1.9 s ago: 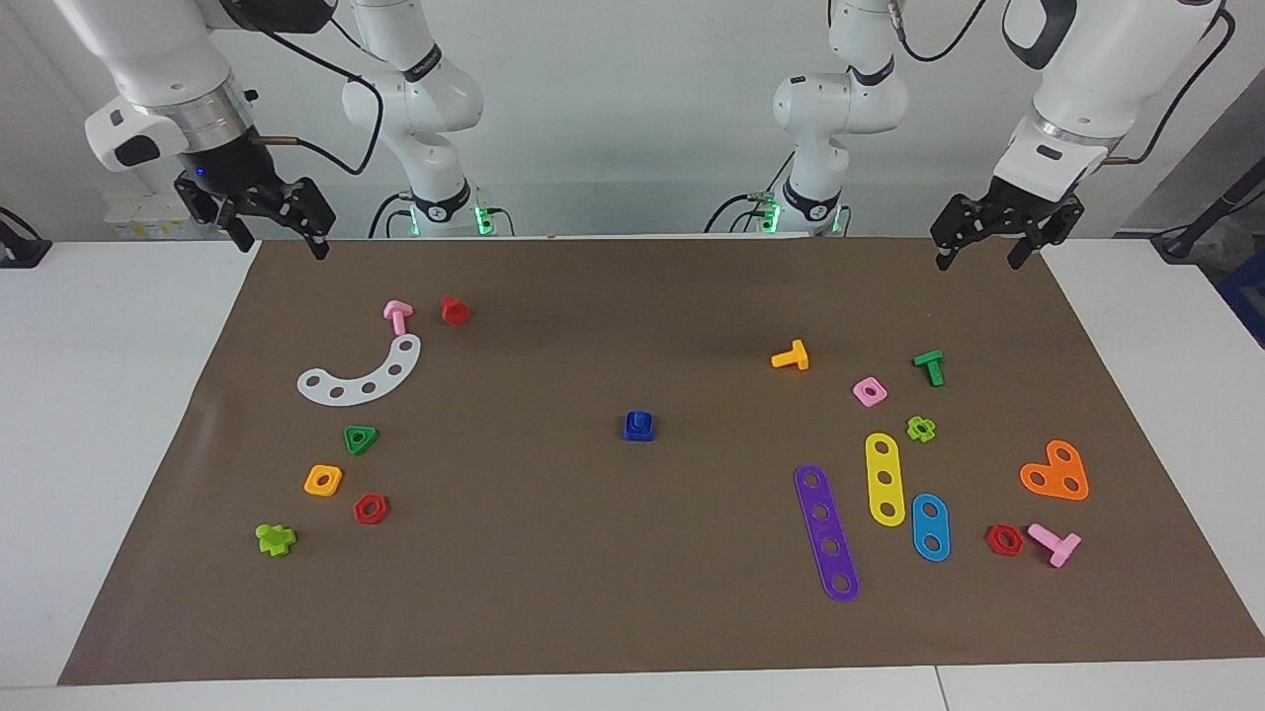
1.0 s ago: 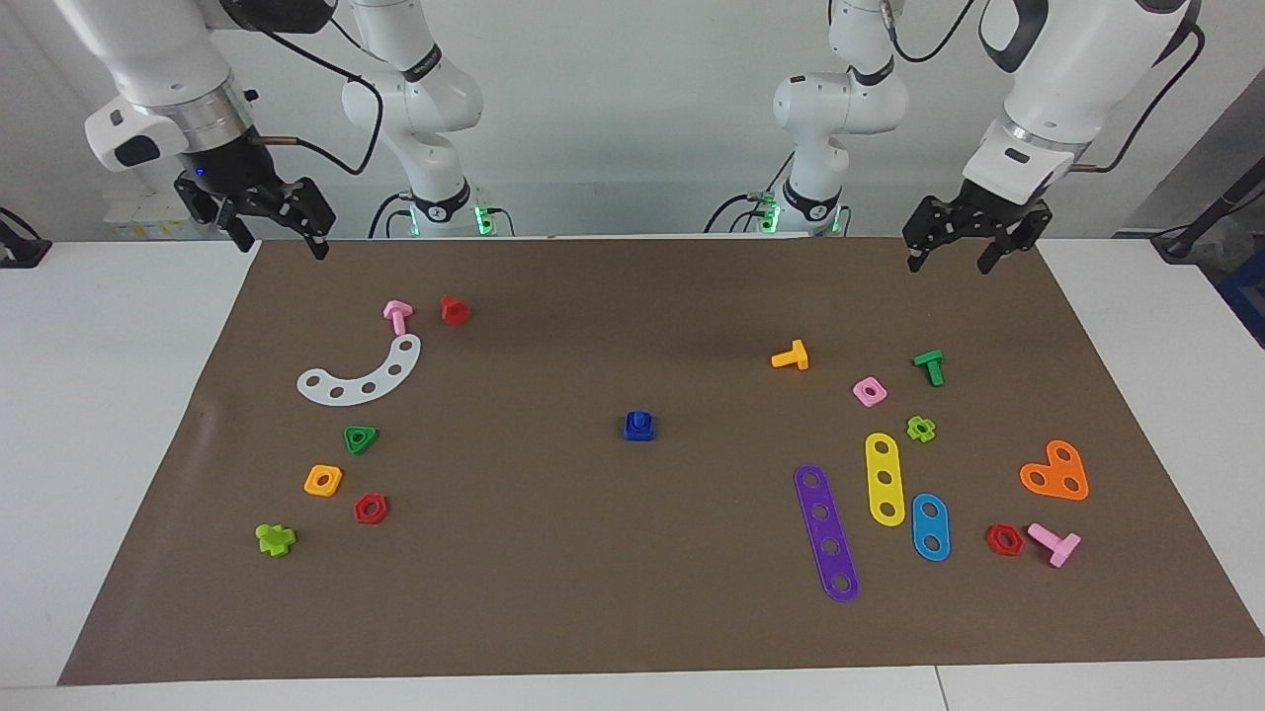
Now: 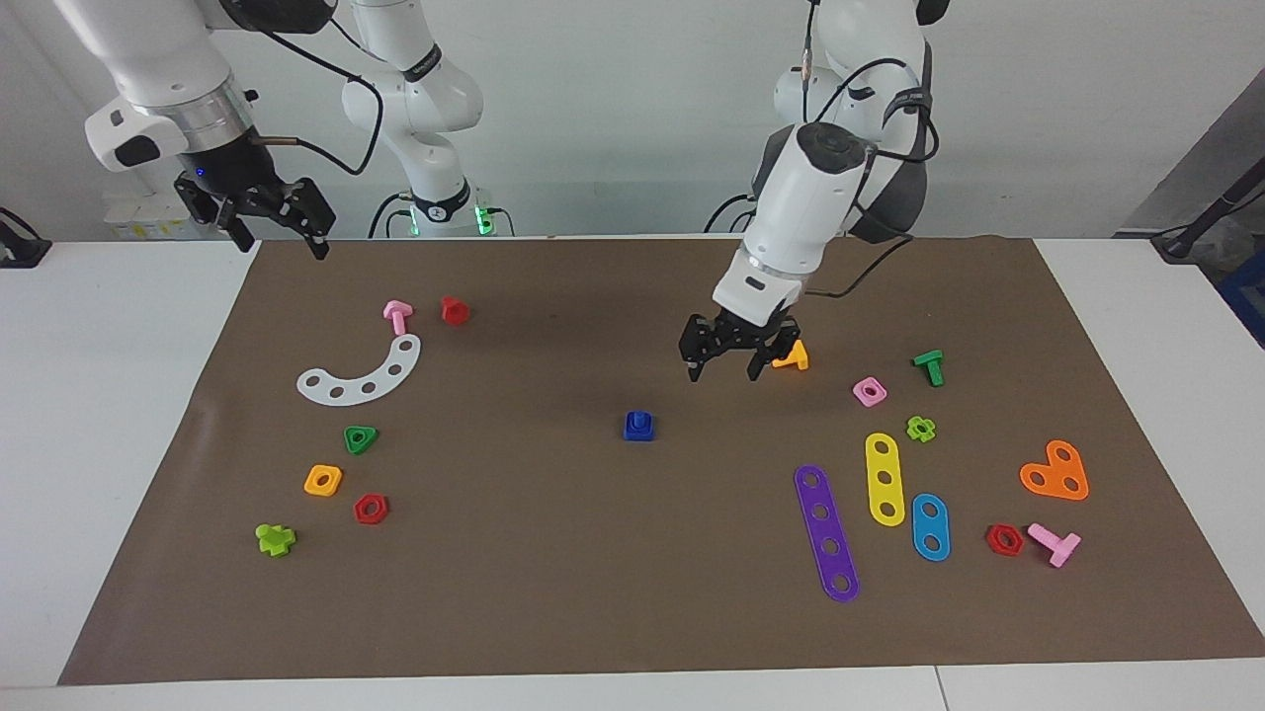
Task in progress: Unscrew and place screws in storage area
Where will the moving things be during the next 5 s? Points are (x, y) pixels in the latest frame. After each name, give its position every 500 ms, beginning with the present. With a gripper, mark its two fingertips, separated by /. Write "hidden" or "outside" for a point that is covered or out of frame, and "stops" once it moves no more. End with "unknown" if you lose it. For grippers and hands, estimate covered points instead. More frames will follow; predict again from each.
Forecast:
blue square nut: (638, 423) (638, 423) (638, 423) (638, 423) (638, 422) (642, 416) (668, 415) (793, 424) stops
robot's left gripper: (654, 394)/(707, 395) (622, 423)/(671, 427) (620, 429)/(667, 433) (617, 424)/(658, 429) (622, 423)/(650, 426) (625, 421)/(652, 424) (664, 424)/(692, 422) (781, 424)/(809, 427) (786, 412)/(815, 416) (793, 404)/(847, 411) (904, 348)/(960, 354)
robot's right gripper: (252, 247)/(322, 254) (252, 247)/(322, 254) (254, 248)/(324, 256) (254, 248)/(324, 255) (256, 249)/(325, 256) (256, 249)/(325, 256) (257, 256)/(326, 263) (361, 307)/(431, 309) (569, 401)/(630, 403) (619, 429)/(673, 428) (622, 432)/(657, 430)

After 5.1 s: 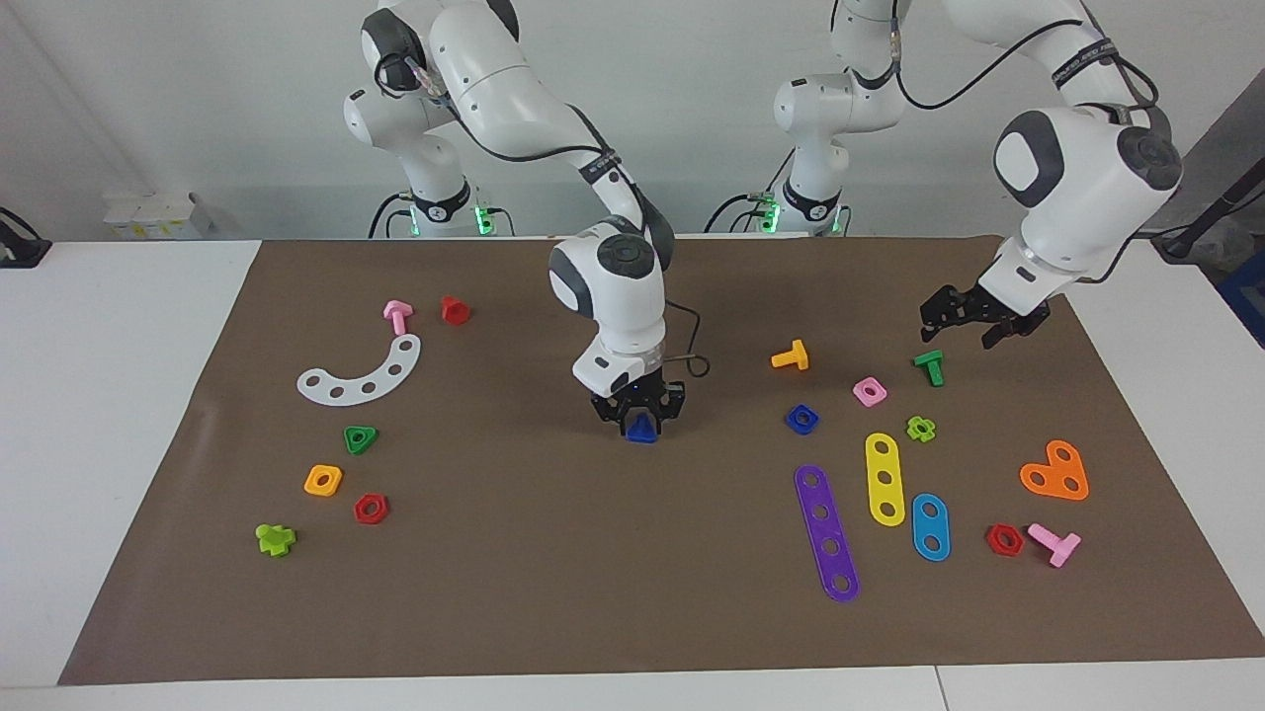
blue triangle-head screw: (642, 431) (642, 431) (642, 431) (604, 436) (486, 436) (452, 435) (418, 433) stops
robot's left gripper: (923, 337)/(979, 343) (957, 268)/(1019, 270) (953, 249)/(1019, 248) stops
robot's right gripper: (623, 431)/(656, 430) (628, 430)/(656, 429) (636, 430)/(647, 430) (602, 436)/(614, 436) (462, 435)/(475, 435) (397, 430)/(409, 430) (403, 431)/(414, 430) (368, 424)/(419, 421) (292, 342)/(357, 344) (222, 240)/(293, 248) (234, 243)/(306, 250)

